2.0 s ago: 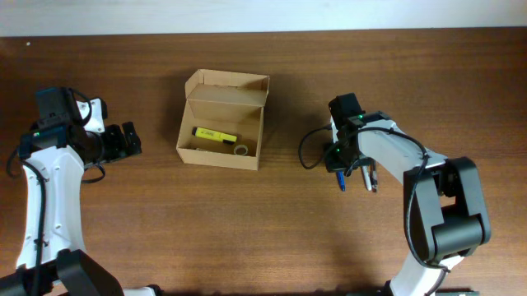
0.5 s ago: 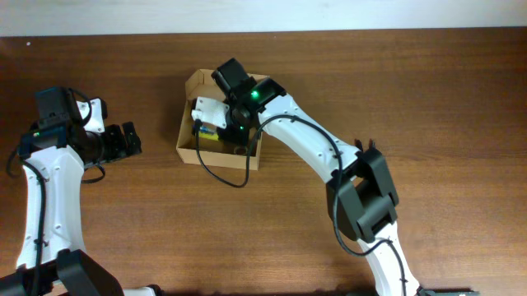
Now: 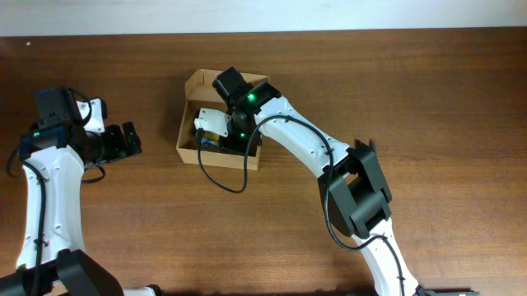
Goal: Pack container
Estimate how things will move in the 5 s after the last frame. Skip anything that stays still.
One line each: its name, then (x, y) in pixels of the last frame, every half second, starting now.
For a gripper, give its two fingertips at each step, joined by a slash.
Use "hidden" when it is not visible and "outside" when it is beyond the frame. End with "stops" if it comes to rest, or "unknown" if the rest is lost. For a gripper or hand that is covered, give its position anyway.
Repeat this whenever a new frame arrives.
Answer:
white marker with black cap: (363, 164) (363, 164) (363, 164) (363, 164) (363, 164) (363, 164) (358, 158) (344, 130) hidden hidden hidden
robot's right gripper: (224, 151)/(225, 145) (221, 129)/(228, 111) (341, 53)/(361, 42) (355, 125)/(372, 123) (349, 162)/(366, 160) (353, 159)/(367, 157) (360, 161)/(360, 161) (321, 110)/(321, 110) (220, 126)/(220, 125) (223, 146)/(223, 144) (224, 151)/(229, 134)

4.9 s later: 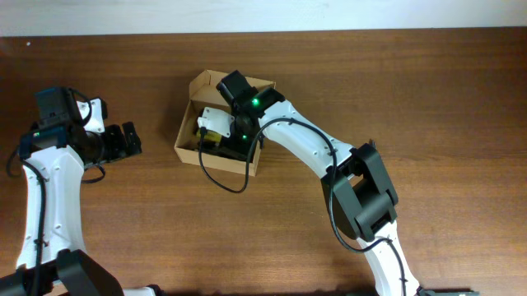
black pen: (373, 166) (373, 166) (373, 166) (373, 166) (373, 166) (359, 142) (301, 115) (239, 132) (229, 137) (223, 124) (221, 146)
robot's right gripper: (224, 155)/(228, 139) (234, 97)/(246, 78) (360, 65)/(380, 58) (362, 155)/(380, 155) (370, 166)/(376, 166) (365, 149)/(366, 149) (283, 106)/(284, 106) (236, 143)/(236, 143) (232, 145)/(232, 145) (219, 123)/(219, 123) (218, 141)/(218, 140)

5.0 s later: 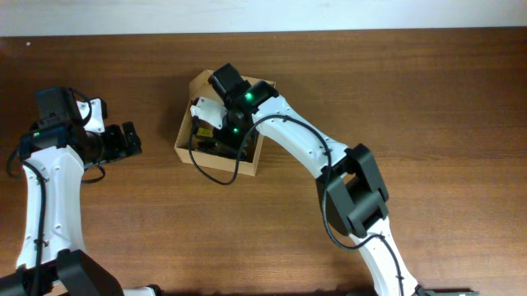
cardboard box: (225, 123) (225, 123) (225, 123) (225, 123) (225, 123) (225, 123) (225, 123) (227, 123) (236, 122) stops
blue pen: (224, 154) (224, 154) (224, 154) (224, 154) (224, 154) (224, 154) (224, 154) (227, 153) (238, 151) stops
white marker with black cap: (223, 145) (223, 144) (222, 144) (221, 144) (221, 144) (221, 144) (221, 144) (224, 144) (234, 143) (237, 142) (238, 142)
black pen: (221, 146) (221, 146) (221, 147) (221, 148) (221, 148) (221, 148) (221, 148) (223, 148) (233, 147) (236, 147) (237, 146)
yellow highlighter: (215, 136) (215, 136) (215, 136) (215, 136) (215, 136) (215, 136) (215, 136) (217, 137) (227, 138) stops
robot's left gripper: (100, 156)/(140, 143) (100, 156)/(140, 143) (100, 156)/(140, 143) (100, 156)/(140, 143) (100, 156)/(140, 143) (100, 156)/(140, 143) (112, 144)/(137, 136) (167, 147)/(167, 147) (202, 152)/(202, 152) (180, 136)/(180, 136) (194, 132)/(194, 132)
robot's right gripper: (218, 141)/(218, 140) (222, 155)/(232, 139) (229, 92)/(247, 71) (339, 45)/(371, 29) (434, 85)/(465, 87) (411, 92)/(419, 93) (396, 95)/(396, 95) (335, 115)/(335, 115) (323, 115)/(323, 115) (317, 117)/(317, 117) (301, 113)/(301, 113)

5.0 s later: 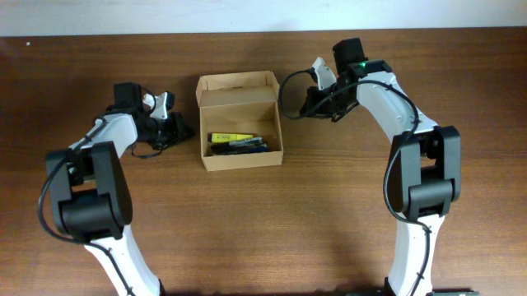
cardboard box: (240, 121) (240, 121) (240, 120) (239, 119) (239, 111) (239, 110) (239, 120) (236, 131) (236, 135) stops
robot's left gripper: (194, 132)/(194, 132) (199, 122)/(199, 122) (203, 109)/(203, 109) (203, 95)/(203, 95) (203, 74)/(203, 74) (203, 56)/(203, 56) (210, 57)/(210, 57) (205, 70)/(205, 70) (205, 103)/(205, 103) (175, 98)/(175, 98) (167, 125)/(167, 125)
robot's right gripper: (301, 113)/(301, 113) (291, 111)/(291, 111) (282, 106)/(282, 106) (275, 100)/(275, 100) (272, 96)/(272, 96) (277, 73)/(277, 73) (278, 83)/(278, 83) (269, 95)/(269, 95) (264, 115)/(264, 115) (299, 90)/(299, 90) (365, 104)/(365, 104)

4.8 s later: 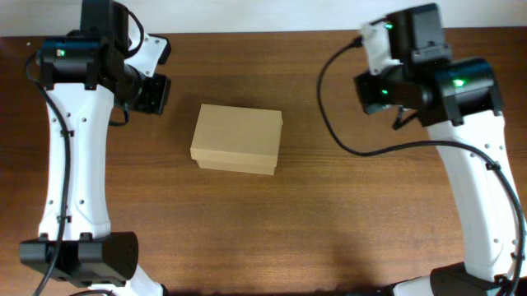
cardboard box: (236, 139) (238, 139) (241, 139) (251, 137) stops
robot's left gripper: (162, 102)/(162, 102) (180, 152)/(180, 152) (203, 152)/(203, 152) (212, 150)/(212, 150) (168, 130)/(176, 129) (153, 105)/(154, 105) (103, 77)/(105, 77) (87, 154)/(89, 154) (92, 181)/(145, 182) stops
robot's right gripper: (368, 85)/(368, 85) (350, 115)/(350, 115) (348, 113)/(348, 113) (348, 113)/(348, 113) (346, 101)/(346, 101) (361, 86)/(361, 86) (412, 63)/(412, 63) (470, 173)/(470, 173) (415, 197)/(441, 195) (399, 197)/(454, 194) (400, 196)/(456, 194)

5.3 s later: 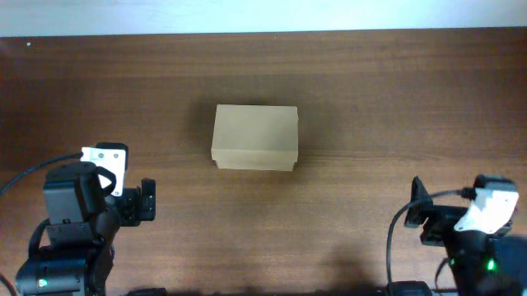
robot's left gripper: (92, 181)/(146, 182) (92, 181)/(146, 182) (92, 181)/(146, 182) (92, 181)/(146, 182) (91, 181)/(146, 182) (89, 172)/(145, 166) (109, 177)/(160, 173) (122, 186)/(168, 183) stops
robot's right gripper: (414, 178)/(471, 182) (381, 176)/(426, 175) (376, 181)/(420, 180) (368, 199)/(409, 199) stops

